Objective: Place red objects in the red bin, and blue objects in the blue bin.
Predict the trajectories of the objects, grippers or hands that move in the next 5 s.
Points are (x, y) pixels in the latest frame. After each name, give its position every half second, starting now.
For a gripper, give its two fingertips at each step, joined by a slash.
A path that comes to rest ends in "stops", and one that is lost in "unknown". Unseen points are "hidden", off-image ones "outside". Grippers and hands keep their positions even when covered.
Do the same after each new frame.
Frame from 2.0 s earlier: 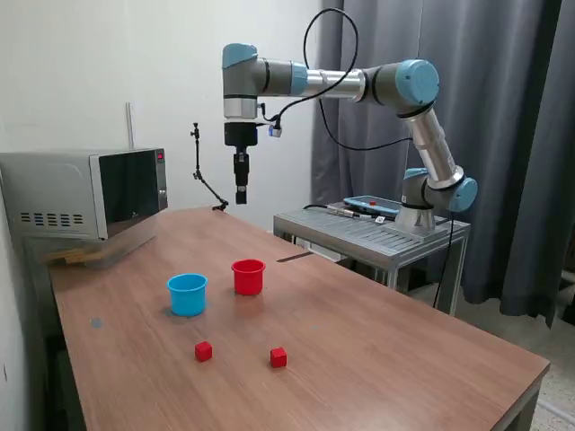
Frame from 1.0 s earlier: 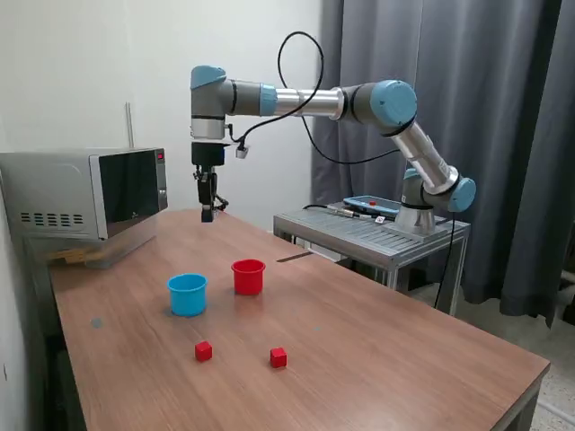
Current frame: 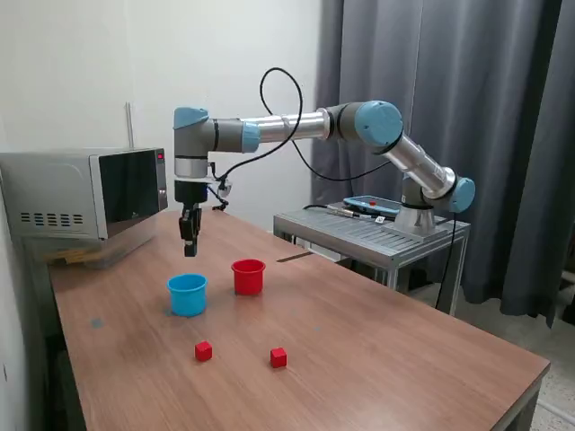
gripper: (191, 252)/(191, 252) (189, 267)/(189, 267) (192, 276)/(192, 276) (196, 266)/(189, 279) (196, 266)/(188, 279) (191, 257)/(184, 268) (193, 244)/(187, 255) (206, 225)/(204, 234) (224, 201)/(227, 208) (244, 187)/(253, 192) (262, 191)/(277, 197)

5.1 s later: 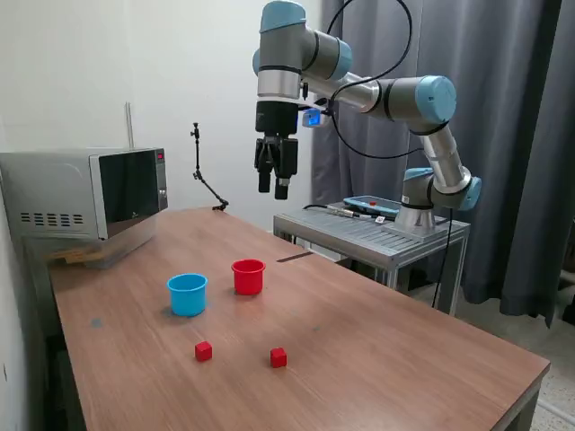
gripper: (265, 193)/(281, 199) (279, 212)/(296, 221) (274, 236)/(286, 249) (267, 273)/(278, 290) (267, 302)/(280, 322) (269, 322)/(284, 344) (270, 334)/(284, 358) (272, 341)/(284, 365) (274, 343)/(287, 367) (275, 343)/(288, 368) (281, 361)/(281, 361)

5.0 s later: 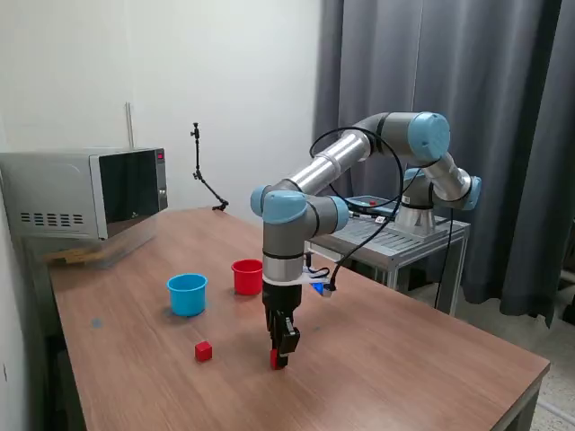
red cube: (279, 359) (271, 342) (265, 315) (264, 280) (264, 258) (265, 240) (267, 226) (266, 217) (264, 214) (254, 214) (247, 220)
gripper: (281, 361)/(281, 361) (274, 351)/(274, 351) (267, 318)/(267, 318) (266, 283)/(266, 283) (265, 261)/(265, 261) (267, 243)/(267, 243) (267, 226)/(267, 226) (269, 219)/(269, 219) (266, 216)/(266, 216) (255, 216)/(255, 216) (247, 222)/(247, 222)

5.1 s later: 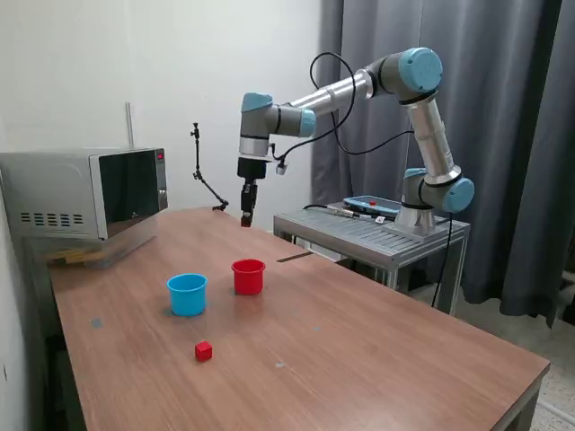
red cube: (246, 222) (250, 235) (250, 248) hidden hidden hidden hidden hidden hidden hidden hidden
gripper: (247, 224)/(247, 224) (250, 239)/(250, 239) (252, 252)/(252, 252) (253, 259)/(253, 259) (254, 250)/(251, 260) (253, 249)/(251, 260) (253, 240)/(251, 249) (247, 225)/(245, 233) (244, 209)/(243, 216) (239, 192)/(239, 197) (236, 189)/(241, 194)

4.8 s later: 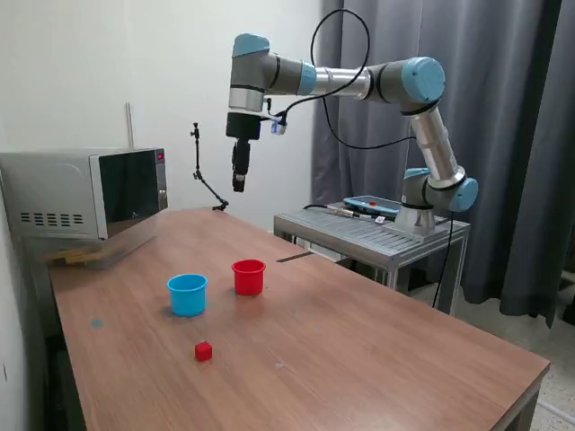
gripper: (237, 187)/(239, 192) (234, 195)/(242, 201) (230, 207)/(244, 214) (225, 221)/(239, 230) (211, 237)/(225, 247) (199, 255)/(213, 268) (197, 279)/(212, 292) (199, 301)/(214, 316) (201, 315)/(216, 331) (199, 329)/(214, 346) (200, 337)/(215, 355)

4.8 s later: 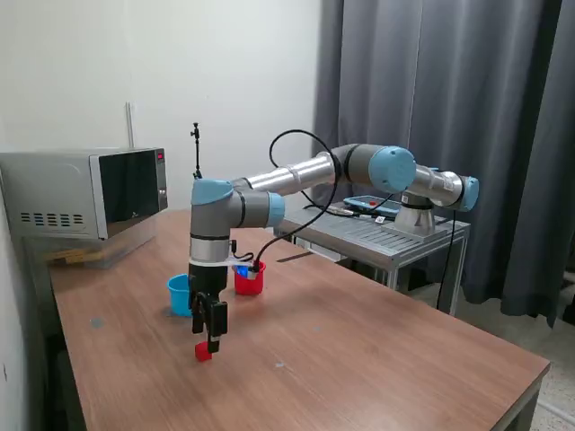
red cube: (203, 351) (203, 351) (203, 351) (200, 346) (201, 337) (208, 325) (218, 307) (228, 287) (238, 266) (241, 254) (244, 242)
gripper: (199, 334)/(213, 351) (201, 339)/(217, 357) (208, 353)/(208, 353) (203, 347)/(203, 347) (203, 338)/(203, 338) (211, 329)/(211, 329) (221, 309)/(221, 309) (232, 286)/(232, 286) (241, 269)/(241, 269) (249, 248)/(249, 248) (250, 238)/(250, 238)

